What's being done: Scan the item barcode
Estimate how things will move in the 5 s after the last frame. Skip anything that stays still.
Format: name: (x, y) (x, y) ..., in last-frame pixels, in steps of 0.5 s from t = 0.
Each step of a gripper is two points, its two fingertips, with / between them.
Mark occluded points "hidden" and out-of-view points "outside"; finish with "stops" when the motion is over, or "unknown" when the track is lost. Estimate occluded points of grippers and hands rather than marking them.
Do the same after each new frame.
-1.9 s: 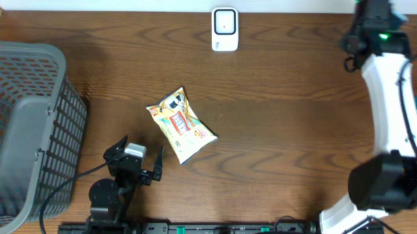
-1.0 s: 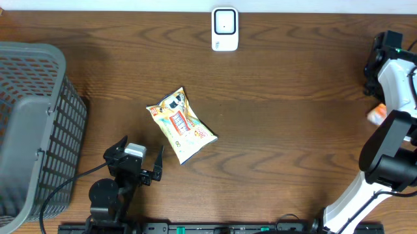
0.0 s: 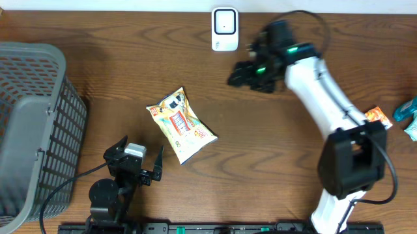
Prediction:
yellow snack bag: (181, 125) (188, 125) (202, 126) (213, 135) (222, 149) (231, 163) (232, 166) (231, 168) (238, 151) (246, 132) (245, 133)
robot's right gripper: (227, 82)/(248, 86) (173, 121)/(195, 114) (187, 126)/(187, 126) (251, 121)/(251, 121) (244, 133)/(252, 142) (267, 133)/(267, 133) (238, 162)/(238, 162) (236, 174)/(236, 174) (252, 132)/(252, 132) (257, 115)/(257, 115) (260, 129)/(260, 129)

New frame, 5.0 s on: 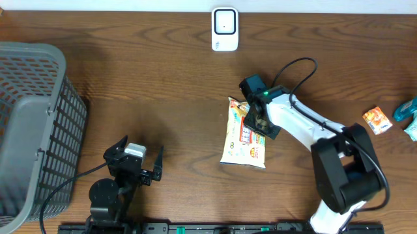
yellow snack bag: (245, 133) (245, 134) (244, 135) (244, 135) (244, 134) (240, 127) (230, 118) (242, 113) (265, 109) (275, 117) (289, 133)
robot's right gripper: (261, 129)/(261, 129) (244, 142)/(244, 142) (243, 139)/(246, 140) (227, 122)/(255, 134) (225, 124)/(254, 132) (233, 127)/(233, 127) (222, 118)/(223, 119) (235, 109)/(235, 109) (261, 98)/(261, 99) (270, 112)/(270, 113) (285, 130)/(286, 130)

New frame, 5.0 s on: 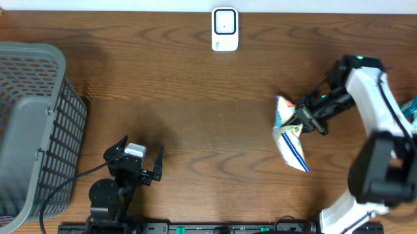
yellow snack bag: (289, 133) (314, 119) (272, 113) (250, 86) (240, 46) (243, 18) (247, 10) (244, 14) (275, 32) (333, 57) (383, 76)
robot's right gripper: (285, 130)/(286, 130) (314, 107)/(315, 108) (273, 103)/(273, 104) (243, 78)/(243, 78) (246, 21)/(246, 22) (248, 10)/(248, 11) (249, 1)/(248, 2) (248, 2)/(248, 3) (275, 20)/(275, 21) (363, 47)/(363, 48) (394, 69)/(394, 70)

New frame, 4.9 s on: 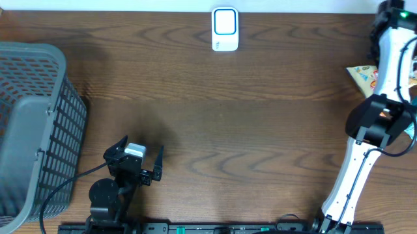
robot's right gripper: (393, 72)/(394, 72) (390, 64)/(393, 68) (403, 37)/(403, 37) outside outside outside outside outside outside (378, 209)/outside (348, 169)/(393, 168)

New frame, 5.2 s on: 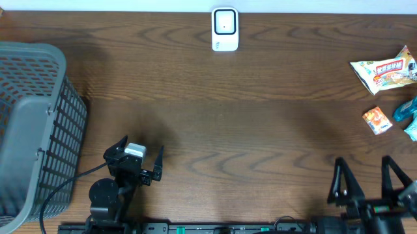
robot's left gripper: (128, 138)/(161, 147) (128, 138)/(161, 147) (128, 138)/(161, 147) (128, 138)/(161, 147) (128, 138)/(161, 147) (128, 138)/(161, 147) (128, 138)/(161, 147) (128, 138)/(161, 147) (128, 138)/(161, 147) (127, 138)/(160, 147) (116, 133)/(151, 138)
robot's right gripper: (342, 154)/(385, 153) (329, 141)/(367, 140) (317, 130)/(352, 129) (310, 126)/(342, 125) (305, 128)/(336, 129) (304, 130)/(335, 134) (304, 131)/(336, 133) stops

